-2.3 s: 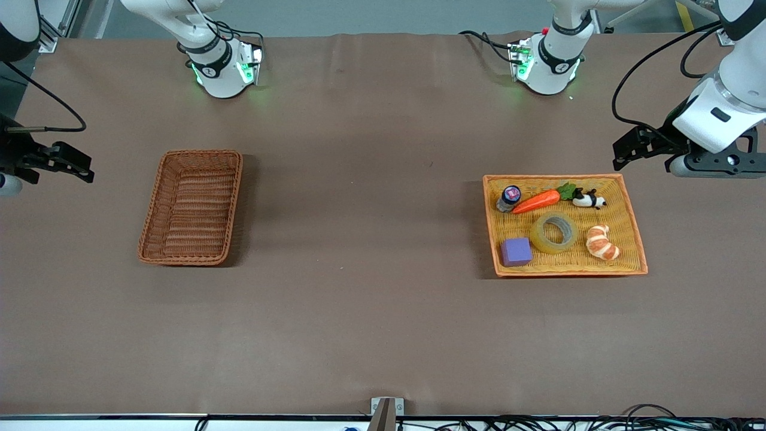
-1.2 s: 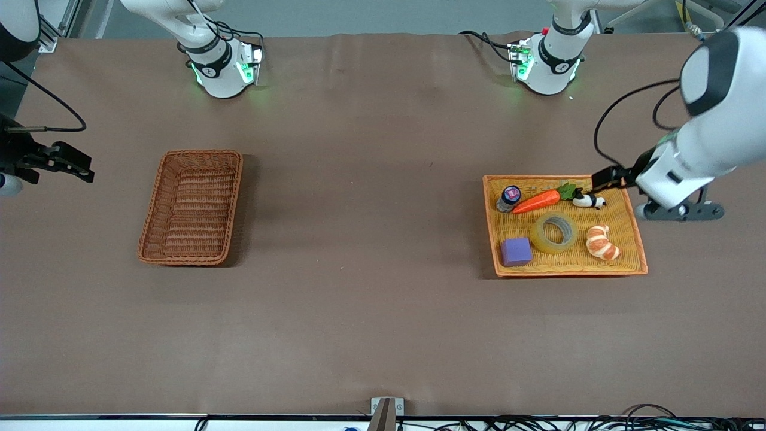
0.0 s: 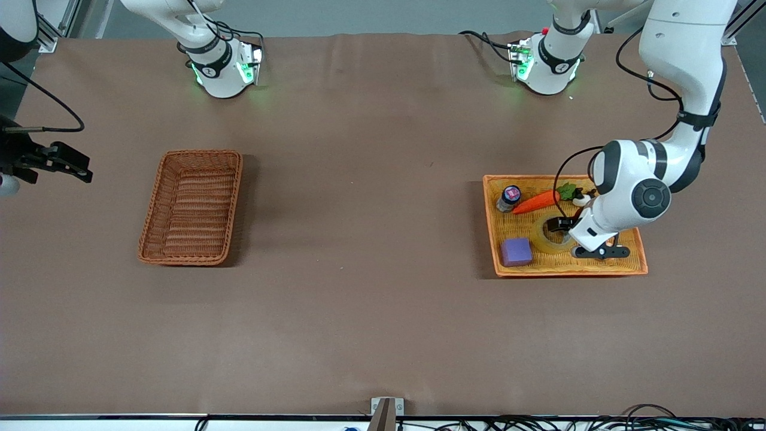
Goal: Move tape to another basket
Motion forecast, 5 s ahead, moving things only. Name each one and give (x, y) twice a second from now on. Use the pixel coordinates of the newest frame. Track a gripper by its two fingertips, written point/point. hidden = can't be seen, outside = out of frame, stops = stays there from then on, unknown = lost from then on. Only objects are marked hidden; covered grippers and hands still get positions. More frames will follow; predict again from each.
yellow tape roll: (553, 232) (553, 229) (554, 220) (530, 209) (432, 195) (371, 194) (362, 196) (352, 199) (346, 201) stops
robot's left gripper: (553, 228)/(584, 228) (556, 233)/(575, 232) (572, 229)/(580, 229) (557, 215)/(566, 215) (443, 196)/(451, 197) (377, 188)/(384, 188) (352, 194)/(360, 195) (348, 201)/(366, 203) (363, 199)/(399, 198) (447, 209)/(488, 208) (571, 198)/(615, 197)
robot's right gripper: (38, 179)/(88, 178) (39, 179)/(89, 178) (39, 179)/(89, 178) (38, 179)/(87, 178) (36, 179)/(86, 178) (36, 179)/(86, 178) (36, 179)/(86, 178) (37, 179)/(86, 178) (27, 178)/(76, 177) (38, 179)/(86, 177) (146, 193)/(188, 192)

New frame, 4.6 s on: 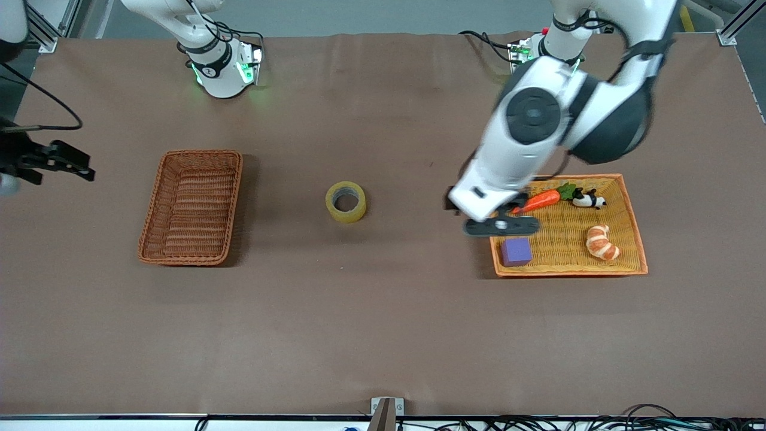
yellow tape roll: (346, 201) (346, 201) (346, 201) (346, 201) (346, 201) (345, 202) (327, 212) (268, 217) (216, 216) (195, 209) (195, 206)
robot's left gripper: (457, 210)/(499, 209) (583, 195)/(626, 194) (633, 171)/(679, 172) (624, 156)/(674, 158) (615, 158)/(663, 160) (614, 163)/(661, 166) (620, 172)/(668, 174) (613, 172)/(660, 173) (623, 173)/(670, 173) stops
robot's right gripper: (43, 180)/(91, 177) (160, 194)/(201, 193) (269, 206)/(304, 206) (313, 208)/(344, 207) (318, 199)/(347, 197) (327, 200)/(336, 200) (309, 212)/(317, 212) (243, 219)/(252, 219) (191, 218)/(199, 217) (171, 209)/(178, 209) (173, 207)/(180, 206)

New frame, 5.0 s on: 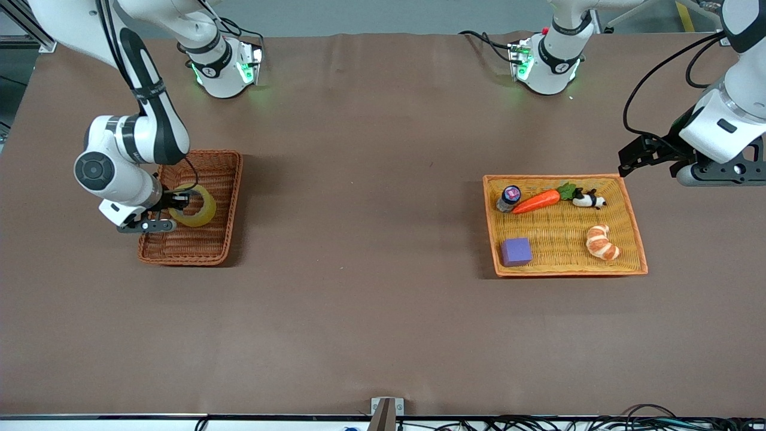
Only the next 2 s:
robot's right gripper: (173, 207)/(180, 207) (161, 212)/(183, 211) (111, 219)/(149, 219) (61, 199)/(106, 198) (49, 180)/(98, 179)

